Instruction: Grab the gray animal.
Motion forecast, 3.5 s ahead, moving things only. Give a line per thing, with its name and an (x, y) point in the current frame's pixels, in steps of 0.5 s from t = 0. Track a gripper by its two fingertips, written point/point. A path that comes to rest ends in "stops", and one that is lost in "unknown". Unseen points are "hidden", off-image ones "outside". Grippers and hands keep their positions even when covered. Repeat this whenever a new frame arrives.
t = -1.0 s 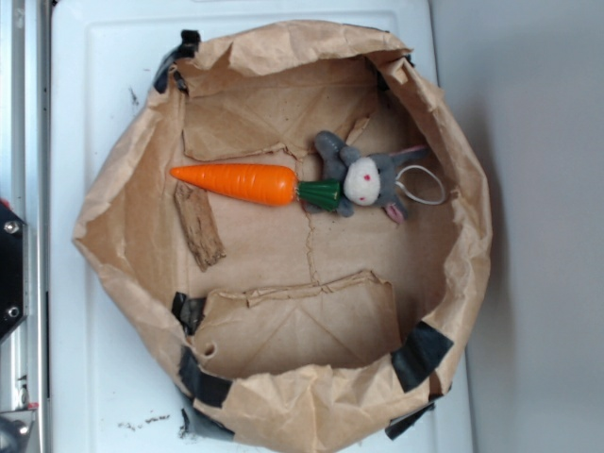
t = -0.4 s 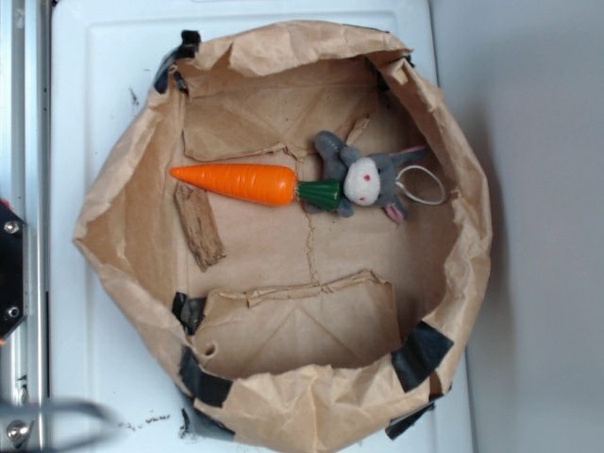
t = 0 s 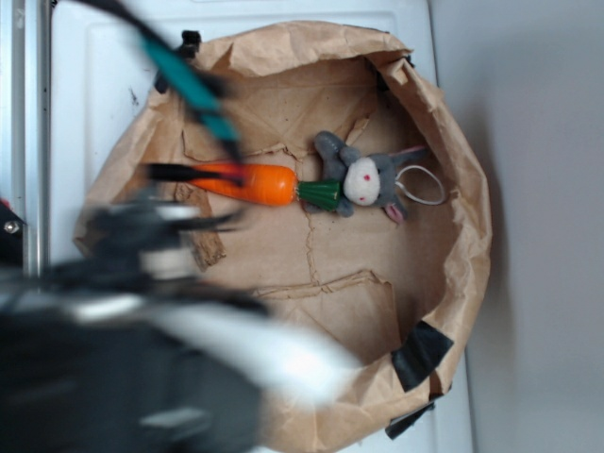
gray plush bunny: (364, 177) (364, 177) (364, 177) (364, 177) (364, 177) (373, 185) (361, 189) (313, 193)
orange toy carrot: (257, 185) (257, 185) hidden (257, 185) (257, 185) (258, 186) (253, 188) (220, 193)
black robot gripper: (170, 255)/(151, 401) (239, 200)/(222, 350) (250, 175)/(236, 330) (304, 117)/(293, 241) (379, 127)/(372, 245) (394, 137)/(388, 238) (376, 162)/(370, 212) (332, 165)/(322, 212)

